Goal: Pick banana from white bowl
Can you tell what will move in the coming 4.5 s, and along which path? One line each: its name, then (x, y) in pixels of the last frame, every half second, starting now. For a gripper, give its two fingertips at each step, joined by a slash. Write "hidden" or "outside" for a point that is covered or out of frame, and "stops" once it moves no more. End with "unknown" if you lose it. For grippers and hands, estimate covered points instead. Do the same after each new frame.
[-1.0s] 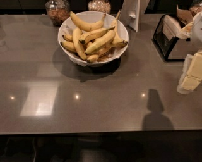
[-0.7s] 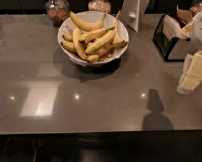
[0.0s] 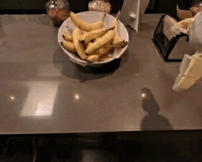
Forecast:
robot gripper: (171, 29)/(175, 90) (159, 15)/(161, 77) (146, 0)/(146, 62) (136, 4)/(140, 60) (125, 7)/(133, 57) (116, 13)/(126, 54) (110, 21)/(118, 49) (105, 28)/(111, 46) (101, 31)/(107, 49) (100, 33)/(105, 47)

